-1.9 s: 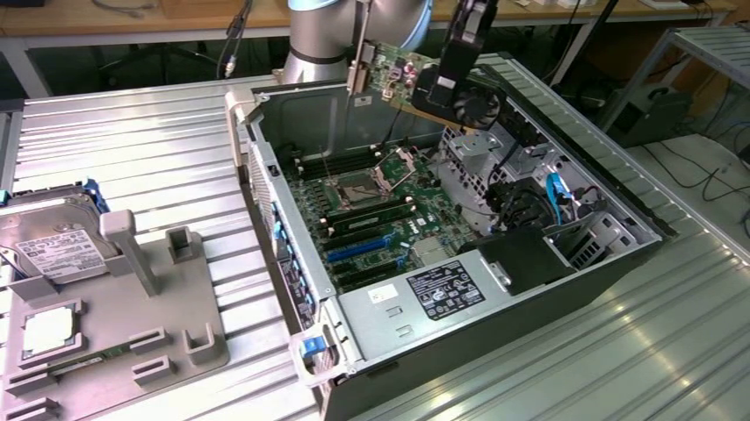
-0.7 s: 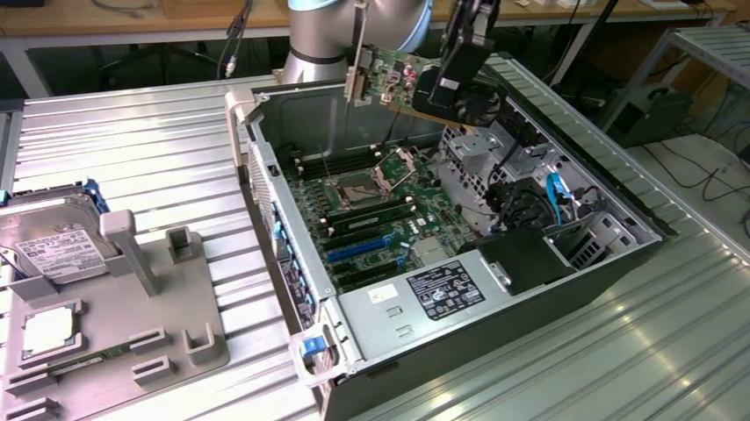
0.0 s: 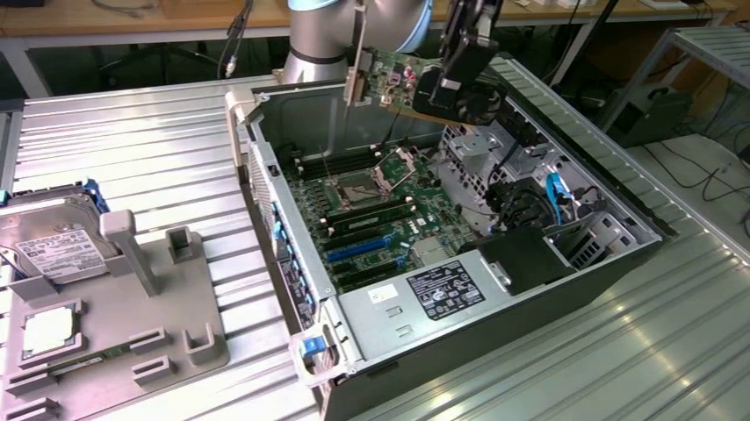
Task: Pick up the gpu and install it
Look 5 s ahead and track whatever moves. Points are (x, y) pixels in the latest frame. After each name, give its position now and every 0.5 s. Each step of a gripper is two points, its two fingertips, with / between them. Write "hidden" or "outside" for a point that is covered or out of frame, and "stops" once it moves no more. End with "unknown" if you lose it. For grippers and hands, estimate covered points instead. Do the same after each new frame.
green graphics card: (422, 85) (422, 85) (422, 86) (421, 87) (421, 88) (421, 90) (421, 92) (422, 94) (422, 96) (423, 98) (423, 102)

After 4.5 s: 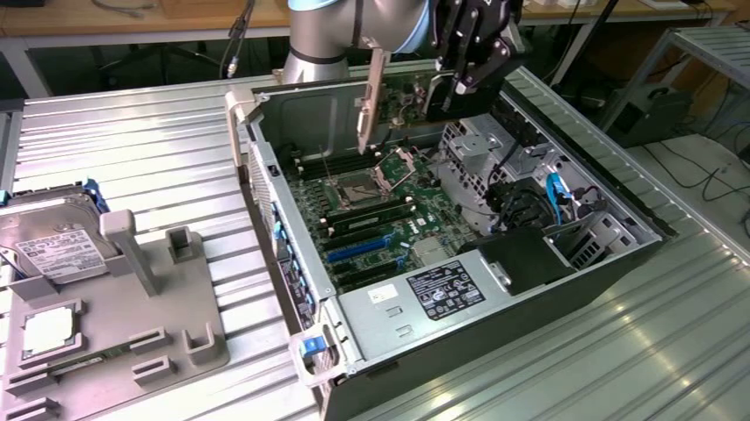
green graphics card: (423, 98) (423, 102) (422, 107) (420, 113) (419, 118) (417, 120) (416, 122) (415, 123) (414, 125) stops
gripper: (442, 97)/(451, 107) (442, 101)/(451, 111) (438, 104)/(447, 114) (436, 110)/(445, 121) (434, 115)/(443, 126) (432, 119)/(440, 129) (430, 120)/(439, 131) (430, 121)/(438, 132) (430, 122)/(438, 133) (429, 125)/(437, 136) (428, 128)/(436, 139)

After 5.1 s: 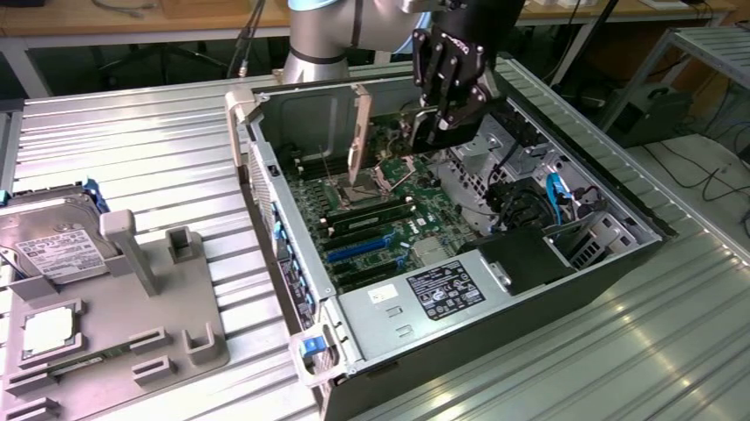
green graphics card: (413, 131) (411, 134) (409, 137) (408, 140) (406, 144) (404, 147) (399, 152) (395, 157) (391, 162) (389, 165) (388, 168)
gripper: (427, 129)/(436, 140) (426, 132)/(435, 142) (426, 135)/(434, 145) (425, 138)/(433, 148) (423, 141)/(431, 151) (419, 145)/(427, 155) (414, 149)/(421, 159) (410, 153)/(417, 164) (405, 157)/(413, 168) stops

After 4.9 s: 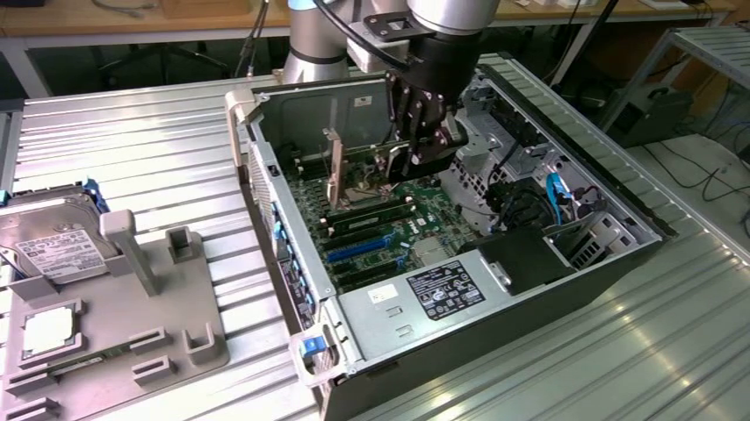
green graphics card: (388, 167) (386, 171) (384, 174) (382, 177) (380, 181) (377, 184) (376, 187) (374, 190) (373, 193) (373, 196) (373, 199)
gripper: (404, 160)/(411, 171) (400, 163)/(407, 173) (398, 168)/(404, 178) (394, 173)/(401, 183) (393, 175)/(399, 186) (390, 178)/(396, 188) (389, 182)/(395, 193) (386, 186)/(392, 197) (385, 189)/(391, 200) stops

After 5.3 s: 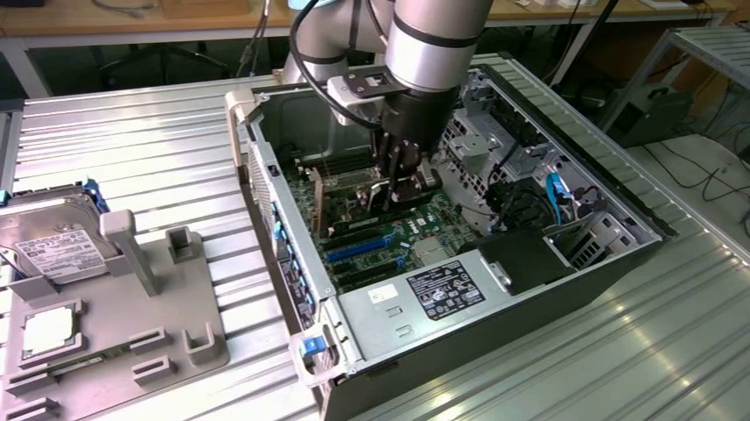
green graphics card: (373, 201) (372, 205) (371, 209) (369, 211) (366, 214) (364, 216) (363, 219) (362, 222) (360, 225) stops
gripper: (386, 195)/(392, 206) (385, 199)/(391, 210) (384, 202)/(390, 212) (381, 205)/(386, 215) (380, 208)/(385, 218) (376, 211)/(382, 222) (376, 213)/(381, 224) (375, 216)/(381, 227) (374, 218)/(379, 228) stops

